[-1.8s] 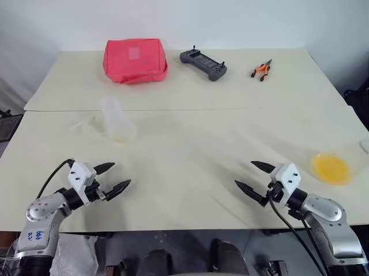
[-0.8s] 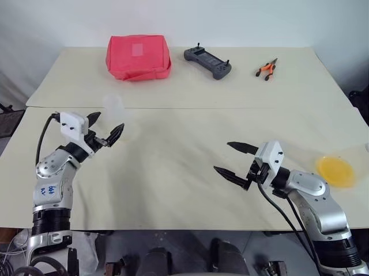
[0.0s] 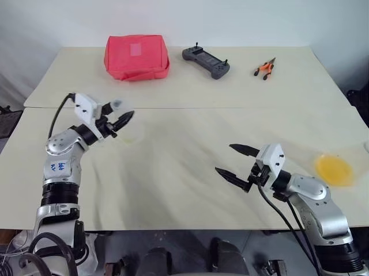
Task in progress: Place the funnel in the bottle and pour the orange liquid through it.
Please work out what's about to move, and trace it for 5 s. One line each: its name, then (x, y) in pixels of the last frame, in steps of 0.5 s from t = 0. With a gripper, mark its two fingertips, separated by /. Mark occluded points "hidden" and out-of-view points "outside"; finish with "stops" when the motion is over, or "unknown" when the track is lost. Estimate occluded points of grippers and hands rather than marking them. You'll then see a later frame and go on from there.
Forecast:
translucent plastic conical flask: (125, 122) (186, 136) (203, 145) (206, 149) stops
clear funnel: (89, 122) (89, 122) (89, 122) (89, 122) (89, 122) (89, 122) (89, 122) (89, 122) (89, 122) (89, 122) (94, 113)
left gripper: (120, 103)/(135, 111) (190, 115)/(197, 130) (204, 122)/(212, 146) (166, 119)/(179, 141) (100, 121)/(122, 131) (66, 119)/(96, 120) (73, 113)/(103, 112) (78, 117)/(100, 116) (83, 121)/(97, 120) (86, 123)/(93, 123) (91, 116)/(95, 117)
right gripper: (229, 145)/(215, 167) (238, 144)/(223, 166) (243, 146)/(227, 168) (245, 151)/(230, 174) (240, 143)/(227, 170) (229, 137)/(217, 165) (231, 136)/(217, 164) (231, 136)/(218, 164) stops

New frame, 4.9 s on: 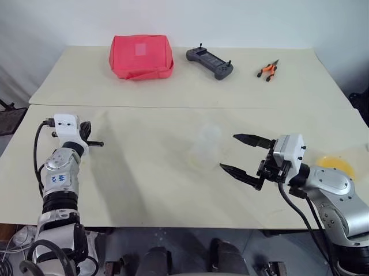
clear funnel: (88, 119) (118, 102) (165, 100) (190, 108) (202, 116) (207, 122) (210, 126) stops
left gripper: (85, 121)/(90, 121) (114, 108)/(118, 110) (157, 106)/(159, 110) (177, 107)/(179, 112) (187, 114)/(188, 119) (194, 120)/(194, 125) (203, 120)/(196, 130) (191, 117)/(187, 134) (172, 114)/(175, 138) (167, 130)/(170, 154) (172, 142)/(174, 166)
right gripper: (232, 136)/(219, 163) (237, 136)/(223, 164) (241, 144)/(227, 170) (248, 144)/(231, 169) (249, 144)/(231, 168) (247, 144)/(229, 167) (247, 144)/(228, 167) (262, 142)/(238, 163) (282, 140)/(252, 157) (314, 147)/(284, 156) (347, 145)/(329, 149)

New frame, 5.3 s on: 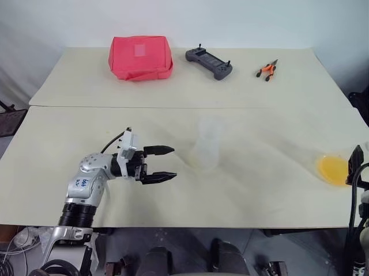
large clear bottle: (348, 161) (348, 161) (348, 161) (351, 160) (349, 162) (348, 162) (349, 161) (350, 162) (350, 162) (350, 162) (323, 144)
left gripper: (175, 150)/(178, 174) (175, 149)/(178, 173) (176, 148)/(180, 172) (176, 148)/(181, 172) (176, 148)/(182, 172) (178, 148)/(183, 172) (179, 147)/(185, 171) (180, 147)/(187, 171) (181, 147)/(187, 171) (179, 150)/(186, 174) (178, 147)/(183, 172)
right gripper: (368, 144)/(359, 145) (368, 140)/(361, 139) (368, 138)/(365, 136) (368, 137)/(368, 135) (368, 139)/(365, 137) (368, 141)/(364, 141) (368, 138)/(362, 137) (368, 137)/(366, 136) (368, 141)/(367, 142) (368, 138)/(368, 137) (338, 117)/(331, 124)

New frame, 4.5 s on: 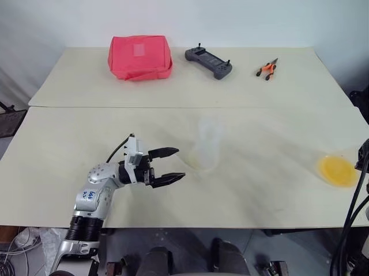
large clear bottle: (350, 162) (323, 144) (288, 123) (250, 106) (250, 91) (252, 81) (247, 79) (248, 77) (250, 74) (247, 70) (244, 71)
left gripper: (179, 150)/(186, 174) (178, 147)/(183, 172) (176, 144)/(180, 169) (174, 141)/(176, 167) (173, 136)/(175, 162) (174, 134)/(175, 160) (175, 133)/(176, 159) (175, 132)/(176, 159) (174, 132)/(176, 158) (176, 128)/(178, 155) (176, 128)/(178, 154)
right gripper: (368, 138)/(368, 137) (338, 117)/(331, 124) (300, 92)/(283, 109) (255, 75)/(234, 101) (231, 75)/(221, 109) (221, 79)/(220, 114) (213, 86)/(218, 119) (212, 87)/(219, 117) (212, 89)/(220, 116) (209, 88)/(219, 113) (207, 91)/(217, 114)

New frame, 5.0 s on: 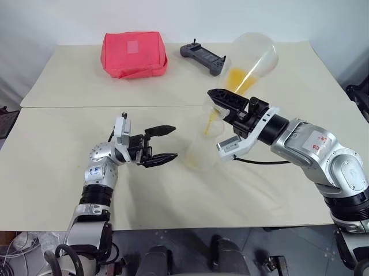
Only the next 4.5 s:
large clear bottle: (244, 71) (243, 70) (242, 67) (242, 63) (242, 61) (244, 64) (270, 99) (280, 113) (278, 120) (278, 123)
left gripper: (176, 128)/(178, 154) (177, 127)/(179, 153) (177, 126)/(179, 153) (177, 125)/(179, 152) (177, 125)/(179, 152) (177, 126)/(179, 152) (175, 126)/(179, 149) (170, 123)/(176, 144) (164, 121)/(172, 141) (157, 127)/(163, 148)
right gripper: (207, 91)/(217, 114) (206, 93)/(218, 115) (205, 92)/(218, 113) (205, 91)/(218, 112) (205, 92)/(219, 112) (208, 89)/(220, 112) (280, 74)/(258, 90) (305, 76)/(274, 89) (305, 67)/(272, 85) (288, 92)/(261, 115)

